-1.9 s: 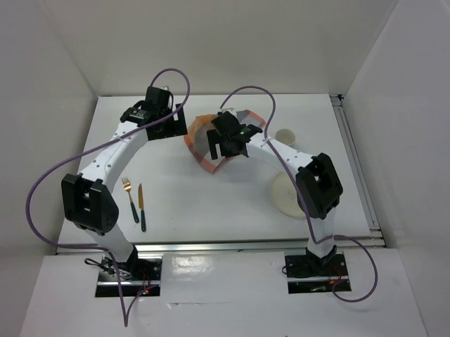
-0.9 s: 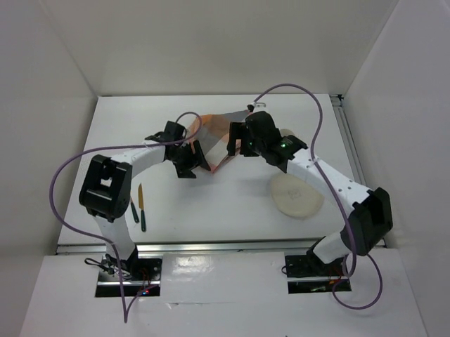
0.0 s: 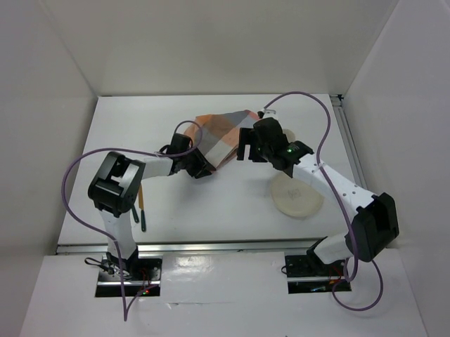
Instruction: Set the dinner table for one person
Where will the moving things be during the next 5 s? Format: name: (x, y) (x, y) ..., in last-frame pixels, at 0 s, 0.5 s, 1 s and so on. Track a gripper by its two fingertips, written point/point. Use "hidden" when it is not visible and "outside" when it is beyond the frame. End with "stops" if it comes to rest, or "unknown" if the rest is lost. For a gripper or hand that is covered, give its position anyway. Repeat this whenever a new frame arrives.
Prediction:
checkered cloth placemat: (221, 137) (224, 136) (217, 131) (206, 127) (203, 126) (201, 126) (198, 130) (198, 129) (202, 113) (200, 109) (206, 100)
robot's left gripper: (211, 173)/(215, 169) (214, 161)/(214, 161) (202, 105)/(202, 105) (190, 97)/(190, 97) (180, 93)/(180, 93) (180, 95)/(180, 95) (171, 96)/(171, 96) (162, 92)/(162, 92) (119, 83)/(119, 83) (120, 61)/(120, 61) (137, 65)/(137, 65)
robot's right gripper: (238, 152)/(261, 153) (239, 156)/(261, 157) (233, 162)/(254, 163) (191, 163)/(209, 158) (199, 165)/(211, 156) (208, 159)/(209, 158) (208, 152)/(208, 152) (223, 117)/(223, 117) (251, 78)/(251, 78) (262, 60)/(262, 60) (267, 56)/(267, 56)

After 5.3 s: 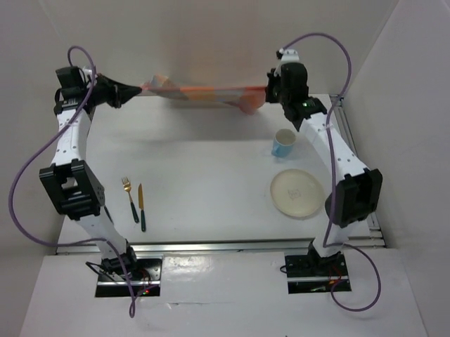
checkered cloth placemat: (210, 95) (200, 147) (198, 163) (200, 162) (208, 161) stops
light blue mug: (283, 143) (283, 143) (283, 143) (283, 143) (283, 143) (283, 143) (283, 143) (283, 143) (280, 129) (266, 123) (255, 124)
robot's left gripper: (139, 89)/(139, 89) (129, 156)/(132, 136) (157, 153)/(157, 153) (171, 174)/(171, 174) (168, 172)/(169, 172) (168, 164)/(168, 163) (169, 148)/(169, 148) (170, 151)/(171, 150) (171, 151)/(172, 150) (172, 149)/(173, 149) (163, 149)/(168, 148)
robot's right gripper: (268, 89)/(268, 89) (254, 142)/(276, 140) (234, 162)/(235, 162) (241, 180)/(241, 180) (254, 175)/(254, 175) (254, 176)/(259, 177) (278, 128)/(296, 136) (285, 138)/(301, 145) (294, 140)/(294, 140) (268, 110)/(270, 110) (257, 121)/(270, 123)

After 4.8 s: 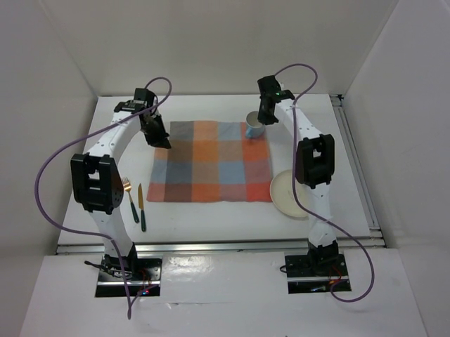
gold knife with green handle: (141, 207) (141, 207) (142, 207) (142, 208) (143, 208) (148, 201) (160, 181) (205, 175) (245, 172) (256, 169) (257, 171)
robot's left gripper: (169, 147)/(170, 147) (150, 158)/(160, 153) (133, 194)/(141, 188) (137, 214)/(149, 202) (140, 220)/(149, 210) (145, 218)/(151, 213) (147, 196)/(149, 193) (210, 178)/(213, 178) (246, 178)/(249, 177) (254, 175)/(259, 174) (245, 176)/(257, 175)
robot's right gripper: (264, 123)/(266, 124) (249, 118)/(270, 122) (258, 90)/(281, 96) (253, 105)/(276, 110) (253, 110)/(276, 115) (252, 113)/(275, 117) (254, 114)/(277, 118) (271, 120)/(294, 126) (303, 114)/(326, 125) (302, 124)/(324, 135) (296, 164)/(315, 175)

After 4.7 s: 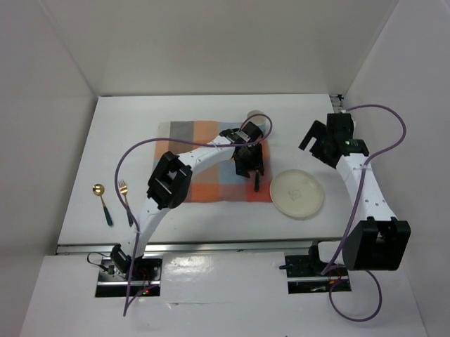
cream round plate: (297, 193) (297, 193) (300, 194) (298, 188) (269, 157) (225, 151) (212, 155) stops
robot's left gripper: (249, 177)/(263, 175) (235, 164)/(247, 163) (212, 167)/(224, 164) (212, 168)/(224, 166) (187, 129)/(199, 123) (144, 109)/(153, 101) (139, 120)/(149, 111) (126, 137)/(136, 128) (115, 193)/(124, 184) (119, 218)/(132, 205) (130, 215)/(134, 210)
robot's right gripper: (302, 148)/(323, 160) (282, 170)/(300, 178) (270, 190)/(280, 191) (279, 186)/(279, 186) (246, 150)/(246, 150) (195, 154)/(195, 154) (188, 166)/(191, 164) (181, 165)/(201, 155) (219, 182)/(242, 176) stops

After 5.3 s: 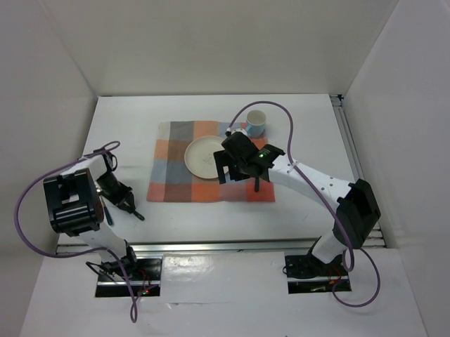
gold fork with green handle: (125, 204) (167, 156) (169, 166) stops
gold spoon with green handle: (103, 204) hidden (103, 204) hidden (103, 204) (103, 204) (104, 201) (126, 188) (162, 169) (215, 156) (244, 169)
robot's left gripper: (131, 211)/(133, 208) (167, 161)/(171, 160) (166, 173)/(172, 173) (144, 169)/(165, 162) (109, 213)/(123, 200) (103, 218)/(116, 202) (112, 207)/(113, 207) (128, 194)/(128, 194) (144, 177)/(144, 177) (215, 165)/(215, 165) (246, 179)/(246, 179)
robot's right gripper: (221, 178)/(245, 173) (225, 175)/(248, 170) (227, 175)/(250, 170) (226, 174)/(250, 168) (225, 174)/(248, 169) (225, 175)/(248, 169) (224, 175)/(247, 169) (226, 174)/(249, 168) (230, 172)/(254, 167) (262, 150)/(287, 154) (280, 147)/(305, 155)

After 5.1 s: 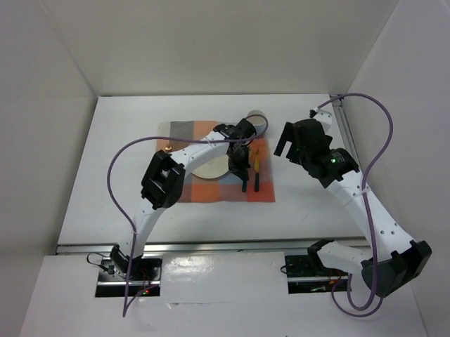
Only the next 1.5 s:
robot's left gripper: (246, 179)/(246, 179) (246, 180)/(251, 179) (241, 179)/(251, 179) (191, 138)/(203, 136)
robot's right gripper: (281, 147)/(306, 155) (281, 148)/(307, 157) (282, 151)/(308, 160) (278, 156)/(303, 164)

